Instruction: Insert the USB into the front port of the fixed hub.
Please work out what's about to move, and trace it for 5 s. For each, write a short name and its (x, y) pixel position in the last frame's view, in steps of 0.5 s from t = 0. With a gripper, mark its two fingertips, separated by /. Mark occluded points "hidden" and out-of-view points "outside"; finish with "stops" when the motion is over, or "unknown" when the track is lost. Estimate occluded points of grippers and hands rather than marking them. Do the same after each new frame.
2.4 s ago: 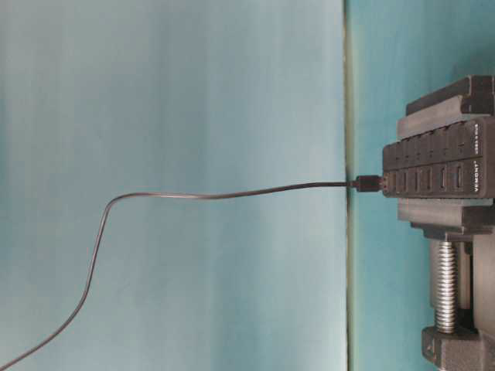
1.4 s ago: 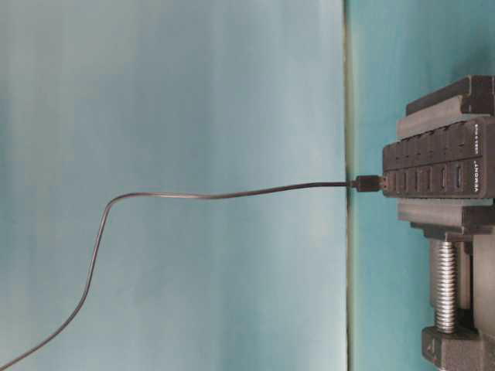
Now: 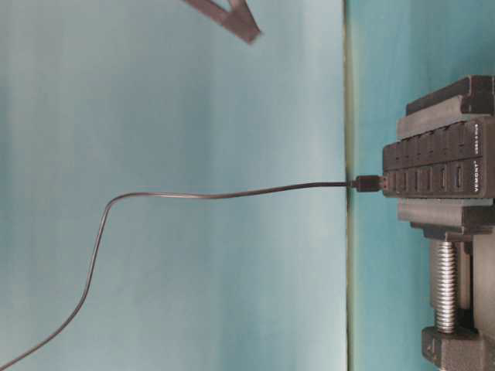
black robot gripper: (255, 38)/(258, 36) (291, 85)/(294, 83) (321, 125)/(324, 123) (347, 159)/(349, 157) (343, 163)/(346, 160) (346, 174)/(349, 170) (359, 185)/(360, 179) (372, 189)/(371, 182) (374, 190)/(373, 182) (367, 188)/(369, 183) (362, 187)/(365, 184)

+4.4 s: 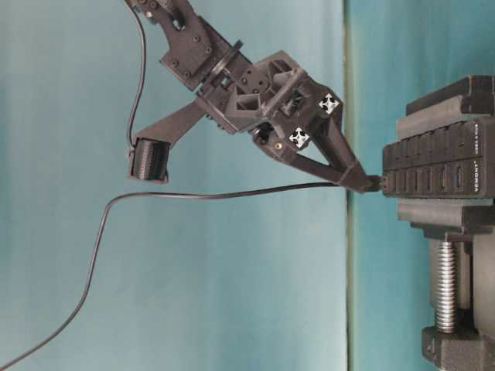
black USB plug with cable: (370, 183) (370, 183) (355, 182) (340, 180) (326, 174) (316, 169) (326, 171) (336, 173) (358, 186) (383, 185) (406, 182)
black robot gripper: (367, 188)/(369, 183) (364, 188)/(367, 184) (349, 186)/(352, 182) (333, 184)/(337, 180) (318, 178)/(321, 174) (306, 173)/(310, 169) (316, 175)/(319, 171) (326, 177)/(329, 172) (347, 191)/(350, 185) (374, 190)/(377, 185) (397, 189)/(400, 182)

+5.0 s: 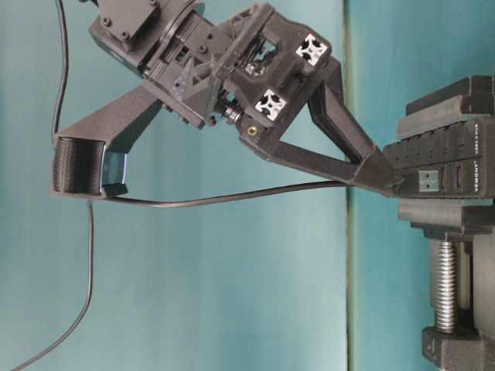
black USB plug with cable: (406, 182) (427, 178) (429, 182) (429, 179) (429, 175) (429, 180) (430, 185) (433, 179) (436, 175) (441, 177) (444, 177)
black robot gripper: (397, 189)/(400, 182) (419, 185)/(421, 179) (421, 188)/(423, 182) (422, 185)/(424, 179) (422, 182)/(424, 176) (424, 189)/(426, 182) (423, 195)/(426, 187) (427, 186)/(430, 179) (432, 182)/(434, 175) (437, 184)/(439, 177) (441, 185)/(443, 178)

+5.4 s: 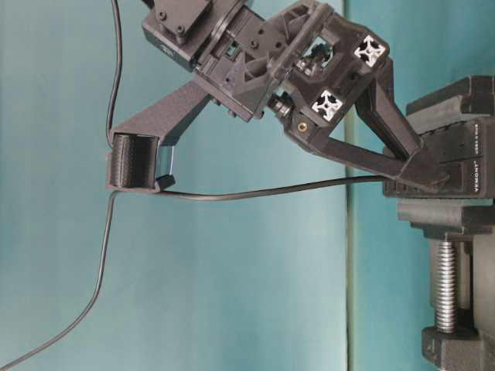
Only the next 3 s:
black robot gripper: (442, 185)/(444, 178) (442, 185)/(444, 178) (442, 185)/(444, 178) (454, 180)/(448, 173) (471, 170)/(452, 165) (449, 169)/(438, 164) (427, 168)/(423, 163)

